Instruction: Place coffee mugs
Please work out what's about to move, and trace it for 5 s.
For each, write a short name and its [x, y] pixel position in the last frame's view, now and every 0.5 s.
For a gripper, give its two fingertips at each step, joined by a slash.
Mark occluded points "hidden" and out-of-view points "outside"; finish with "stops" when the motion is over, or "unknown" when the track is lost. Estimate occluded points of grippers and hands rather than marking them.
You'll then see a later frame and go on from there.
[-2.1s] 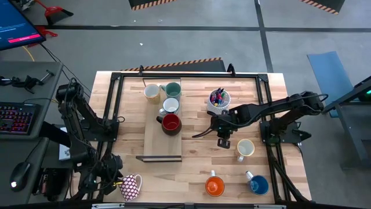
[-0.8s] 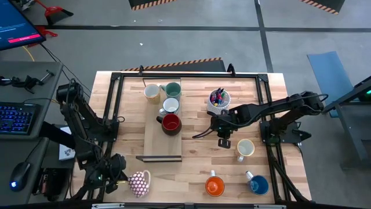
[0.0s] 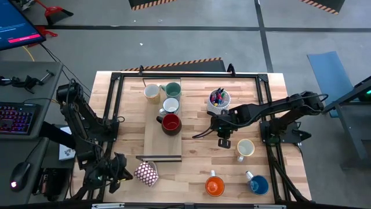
purple polka-dot mug: [147, 174] [147, 174] [148, 174] [149, 175] [149, 175] [149, 176] [150, 175] [150, 173] [141, 176] [132, 178] [121, 161]
robot's left gripper: [133, 178]/[133, 178] [132, 170]/[132, 174] [134, 162]/[135, 169] [139, 158]/[140, 166] [139, 165]/[140, 172] [138, 173]/[138, 181] [142, 176]/[142, 183] [147, 175]/[147, 180] [143, 187]/[143, 188] [126, 184]/[126, 184] [117, 166]/[117, 166]

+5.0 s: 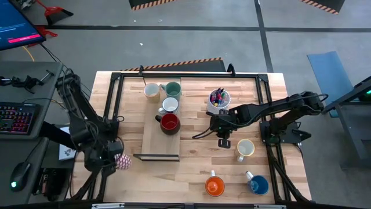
purple polka-dot mug: [121, 161] [124, 139] hidden hidden hidden [152, 133] [152, 134] [151, 135] [151, 136] hidden hidden
robot's left gripper: [117, 166]/[117, 166] [118, 143]/[118, 143] [130, 136]/[130, 136] [142, 135]/[142, 135] [146, 140]/[146, 141] [148, 141]/[148, 142] [148, 140]/[148, 142] [150, 140]/[150, 142] [152, 140]/[153, 142] [151, 143]/[152, 146] [153, 145]/[153, 147]

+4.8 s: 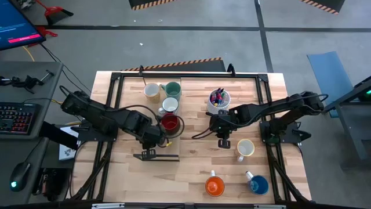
purple polka-dot mug: hidden hidden hidden hidden hidden [149, 127] [150, 124] [149, 123] [149, 122] [150, 120] [150, 116]
robot's left gripper: [153, 142]/[153, 145] [154, 146]/[154, 149] [155, 146]/[155, 149] [154, 150]/[154, 152] [148, 147]/[148, 149] [150, 141]/[150, 144] [149, 139]/[149, 141] [148, 140]/[148, 142] [148, 137]/[148, 140] [146, 136]/[146, 138] [148, 129]/[148, 131]

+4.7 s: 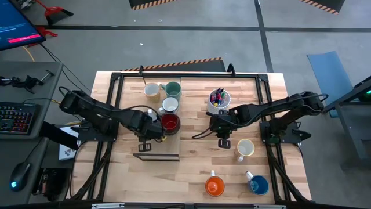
purple polka-dot mug: [150, 118] [150, 115] [150, 112] [150, 110] stops
robot's left gripper: [147, 132]/[147, 135] [148, 126]/[148, 129] [143, 128]/[143, 131] [144, 122]/[144, 124] [143, 124]/[143, 126] [140, 117]/[141, 119] [143, 115]/[144, 117] [139, 122]/[139, 125] [128, 127]/[129, 129] [122, 130]/[122, 132] [127, 131]/[128, 134]
robot's right gripper: [216, 135]/[216, 133] [216, 135]/[216, 133] [216, 135]/[216, 133] [216, 135]/[216, 133] [216, 135]/[216, 133] [216, 135]/[216, 133] [216, 135]/[216, 133] [216, 135]/[216, 133] [220, 137]/[221, 134] [222, 141]/[222, 139] [227, 137]/[227, 134]

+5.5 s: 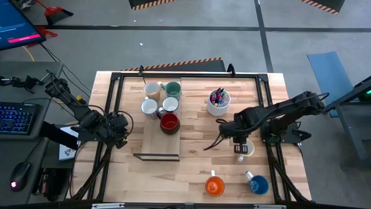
pale pink mug with cream interior: [245, 149] [245, 149] [245, 149] [245, 149] hidden [198, 128] [181, 125] [173, 129] [173, 134] [172, 139] [172, 142]
robot's right gripper: [236, 140]/[236, 137] [245, 143]/[245, 140] [246, 141]/[247, 138] [245, 141]/[245, 139] [227, 134]/[227, 134] [199, 118]/[199, 118] [183, 113]/[183, 113] [172, 121]/[172, 121] [171, 126]/[171, 126] [171, 133]/[171, 133] [170, 132]/[170, 132]

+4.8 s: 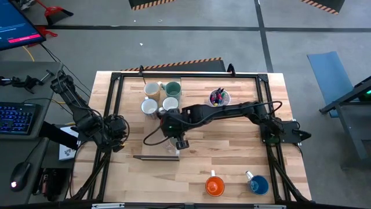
robot's right gripper: [170, 133]/[170, 133] [171, 132]/[171, 132] [172, 135]/[172, 135] [173, 135]/[173, 135] [174, 136]/[174, 136] [174, 137]/[174, 137] [175, 137]/[175, 137] [174, 138]/[173, 135] [171, 138]/[171, 134] [166, 137]/[165, 133] [192, 153]/[190, 149]

